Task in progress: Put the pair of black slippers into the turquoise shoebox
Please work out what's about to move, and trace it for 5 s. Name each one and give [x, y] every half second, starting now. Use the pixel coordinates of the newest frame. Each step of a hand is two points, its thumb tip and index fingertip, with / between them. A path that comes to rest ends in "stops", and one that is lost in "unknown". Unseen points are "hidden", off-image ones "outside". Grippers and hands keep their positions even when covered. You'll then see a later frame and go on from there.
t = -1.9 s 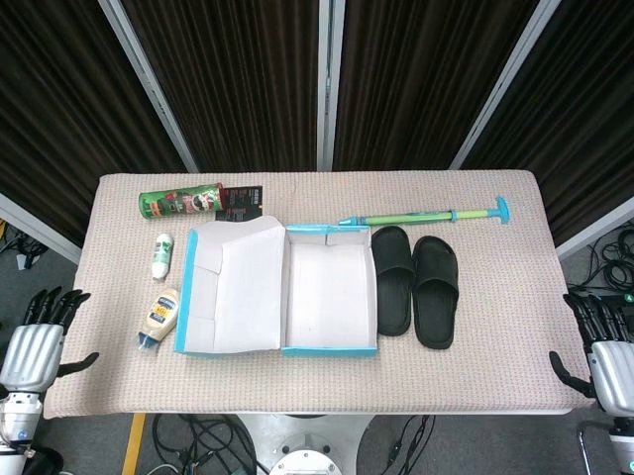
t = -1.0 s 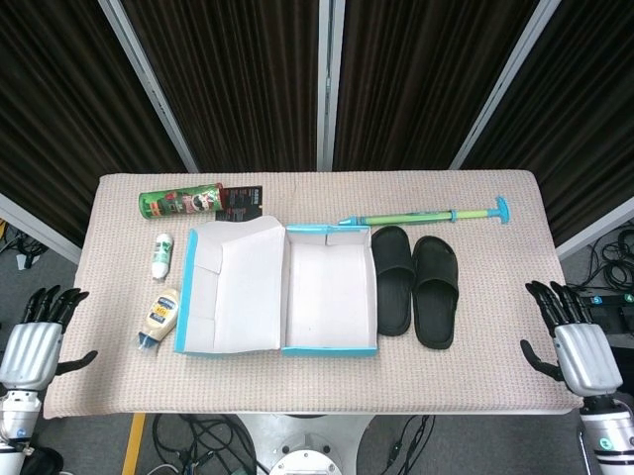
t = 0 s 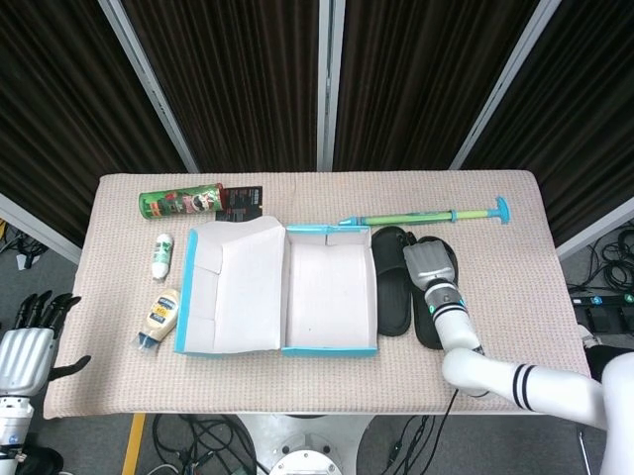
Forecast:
black slipper: [392, 281] [392, 281] [392, 281] [392, 282] [393, 278] [400, 262] [384, 261] [329, 279] [304, 278] [294, 283] [298, 290]
right robot hand: [404, 274]/[400, 235] [391, 272]/[380, 234] [391, 271]/[382, 233] [392, 271]/[381, 234] [392, 266]/[382, 228] [400, 253]/[391, 210] [388, 254]/[383, 206] [339, 269]/[329, 225] [313, 270]/[307, 226] [303, 275]/[298, 233] [307, 284]/[299, 241]

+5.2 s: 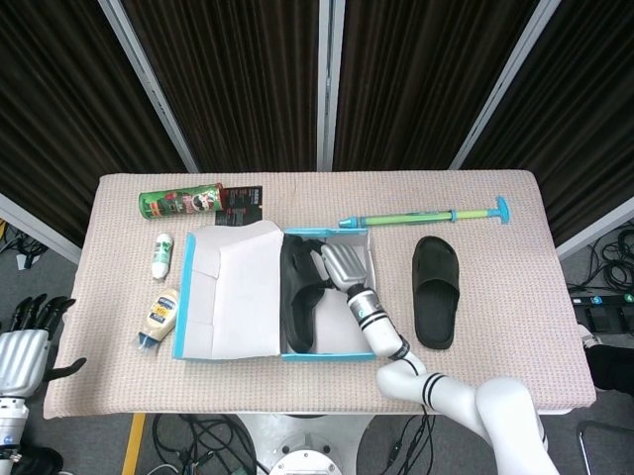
right robot hand: [309, 287]/[300, 244] [310, 291]/[299, 244] [314, 295]/[301, 236] [315, 295]/[302, 238] [308, 300]/[293, 265] [306, 303]/[290, 273] [307, 302]/[291, 268] [375, 280]/[356, 231] [438, 279]/[434, 235] [434, 283]/[425, 243] [432, 282]/[422, 243]

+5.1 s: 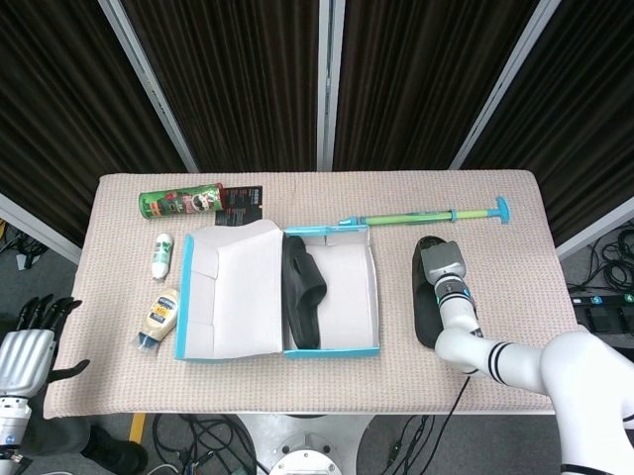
black slipper: [435, 292] [435, 291] [431, 285] [394, 279] [344, 281] [336, 280] [338, 292] stops
right robot hand: [432, 282]/[421, 243] [433, 280]/[416, 239] [432, 271]/[415, 230] [401, 264]/[387, 223] [352, 266]/[338, 226] [344, 267]/[332, 227] [349, 279]/[337, 239] [352, 294]/[335, 232] [355, 296]/[339, 232] [344, 295]/[330, 257] [341, 296]/[329, 265]

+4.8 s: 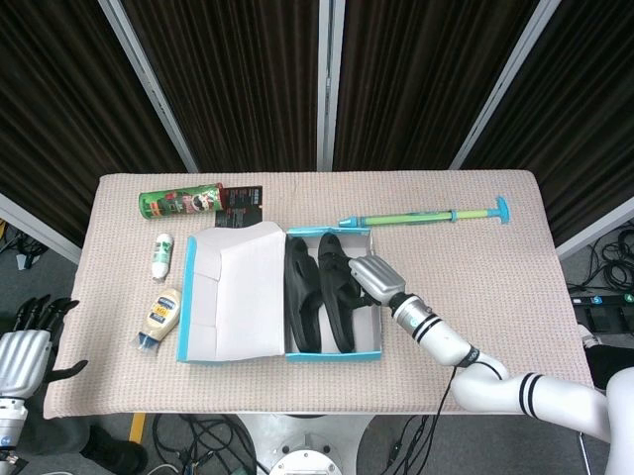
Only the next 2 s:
right robot hand: [341, 295]/[328, 263] [342, 297]/[330, 267] [346, 300]/[332, 262] [395, 292]/[389, 237] [455, 288]/[458, 233]

